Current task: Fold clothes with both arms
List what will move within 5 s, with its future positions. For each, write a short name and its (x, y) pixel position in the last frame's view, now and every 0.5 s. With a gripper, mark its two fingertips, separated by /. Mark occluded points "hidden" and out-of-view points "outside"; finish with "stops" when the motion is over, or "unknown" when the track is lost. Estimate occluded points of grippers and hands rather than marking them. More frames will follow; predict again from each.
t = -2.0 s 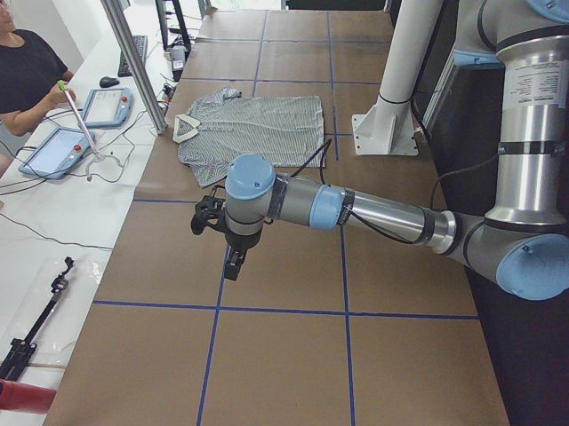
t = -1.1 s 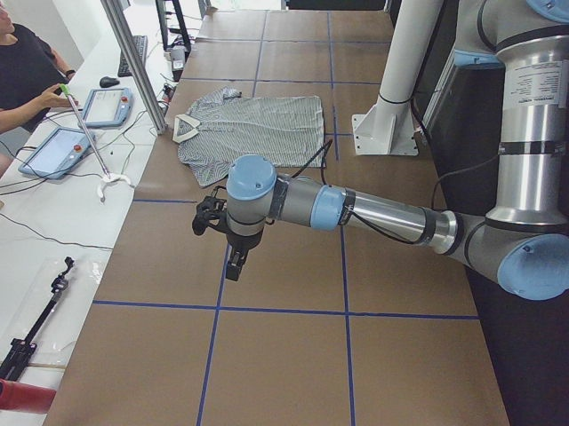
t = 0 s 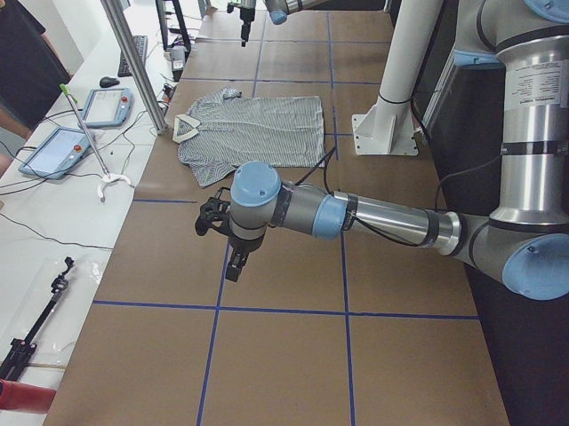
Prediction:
robot's left gripper: (234, 276)/(247, 246) (238, 269)/(251, 239) (239, 266)/(252, 235) (239, 265)/(252, 235) (239, 265)/(252, 234) (239, 264)/(252, 234) (239, 261)/(251, 231) (238, 240)/(249, 210) (239, 203)/(246, 176) (233, 175)/(238, 154) (209, 183)/(212, 165)
robot's right gripper: (245, 49)/(248, 45) (229, 80)/(236, 74) (229, 90)/(235, 84) (229, 90)/(234, 85) (230, 88)/(231, 88) (226, 91)/(226, 91) (220, 104)/(220, 104) (213, 107)/(213, 107) (210, 108)/(214, 105) (220, 95)/(227, 89) (236, 81)/(242, 77)

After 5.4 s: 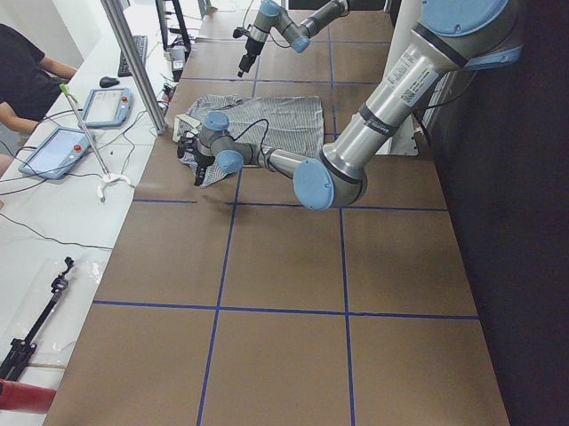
robot's left gripper: (198, 186)/(200, 173) (200, 188)/(202, 179) (203, 188)/(204, 181) (202, 168)/(203, 168) (211, 151)/(211, 151) (213, 146)/(213, 146) (210, 143)/(210, 143) (218, 144)/(218, 132) (240, 129)/(241, 114) (268, 135)/(269, 119) (273, 139)/(274, 123)
robot's right gripper: (240, 79)/(247, 75) (241, 79)/(248, 74) (241, 79)/(248, 75) (242, 80)/(248, 76) (242, 82)/(249, 78) (243, 84)/(249, 79) (242, 86)/(249, 81) (245, 88)/(252, 83) (271, 93)/(279, 89) (305, 100)/(313, 95) (310, 100)/(316, 95)

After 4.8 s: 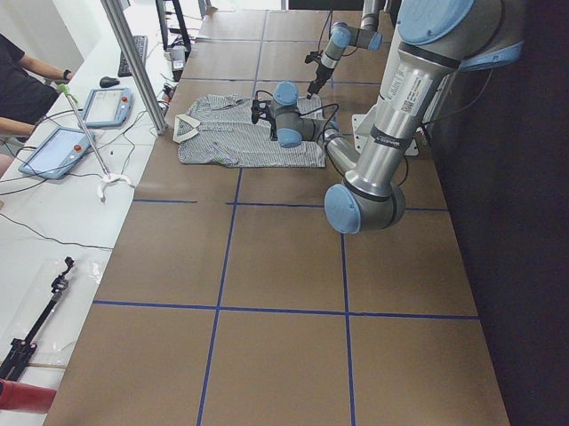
robot's left gripper: (272, 138)/(273, 122) (274, 139)/(274, 124) (274, 139)/(275, 124) (274, 140)/(275, 124) (274, 139)/(275, 123) (274, 138)/(275, 123) (275, 136)/(274, 120) (300, 150)/(297, 135) (319, 170)/(315, 156) (324, 171)/(320, 159) (323, 167)/(321, 162)
robot's right gripper: (309, 100)/(316, 96) (310, 100)/(317, 95) (312, 101)/(318, 96) (314, 101)/(319, 96) (315, 101)/(320, 98) (319, 99)/(319, 99) (319, 98)/(319, 98) stops

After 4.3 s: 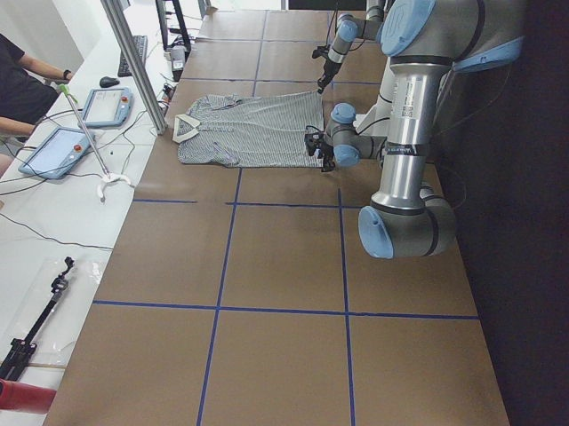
striped polo shirt: (252, 131) (252, 131) (252, 131) (252, 131) (252, 131) (252, 131) (252, 131) (252, 131) (252, 131) (263, 130) (275, 128)
robot's left gripper: (323, 171)/(320, 159) (323, 169)/(321, 162) (322, 161)/(322, 161) (322, 160)/(322, 160) (322, 166)/(321, 163) (322, 168)/(321, 163) (321, 169)/(319, 163) (321, 168)/(319, 164) (320, 164)/(320, 164) (324, 157)/(324, 156) (348, 153)/(348, 153)
robot's right gripper: (320, 95)/(320, 94) (320, 95)/(320, 94) (320, 95)/(320, 94) (321, 95)/(321, 95) (321, 95)/(321, 95) (321, 95)/(321, 95) (321, 95)/(321, 95) (321, 95)/(321, 95) (321, 95)/(322, 95) (330, 95)/(330, 95) (343, 88)/(343, 88)

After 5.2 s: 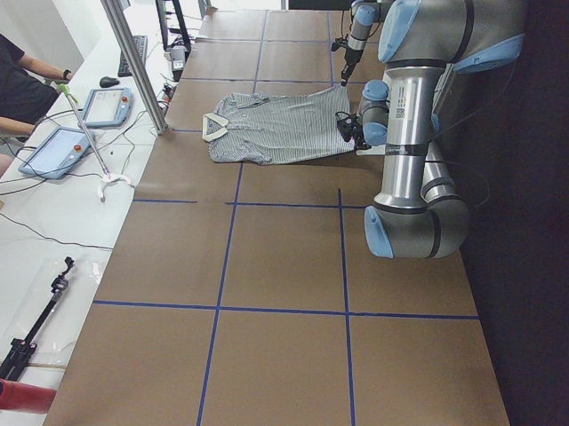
striped polo shirt: (279, 127) (274, 129) (268, 130) (261, 130) (255, 130) stops
robot's left gripper: (356, 149)/(356, 149) (350, 135)/(350, 135) (291, 140)/(291, 140) (246, 155)/(246, 155) (226, 159)/(226, 159) (222, 158)/(222, 158) (222, 160)/(222, 160) (225, 157)/(224, 155) (228, 152)/(226, 145) (230, 145)/(229, 137) (232, 145)/(230, 137)
robot's right gripper: (344, 87)/(344, 87) (338, 83)/(338, 82) (297, 86)/(297, 86) (252, 88)/(252, 88) (233, 91)/(233, 91) (231, 93)/(231, 93) (231, 94)/(232, 94) (231, 94)/(232, 94) (230, 95)/(234, 92) (253, 94)/(257, 91) (274, 96)/(279, 93)

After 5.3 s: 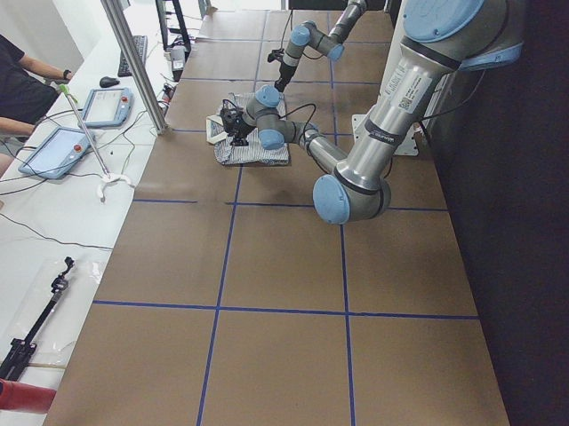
striped polo shirt: (252, 130) (259, 128) (265, 126) (272, 124) (292, 121) (314, 118) (320, 117) stops
robot's left gripper: (232, 145)/(230, 137) (232, 145)/(230, 137) (232, 145)/(230, 137) (233, 141)/(231, 133) (247, 137)/(245, 129) (276, 129)/(273, 119) (306, 147)/(301, 135) (312, 156)/(306, 145) (312, 158)/(307, 148) (313, 157)/(310, 151) (307, 150)/(307, 150)
robot's right gripper: (277, 98)/(282, 94) (279, 99)/(283, 95) (283, 98)/(283, 98) (311, 92)/(312, 92) (354, 90)/(354, 90) (364, 90)/(366, 87) (324, 81)/(332, 76) (311, 82)/(320, 78) stops

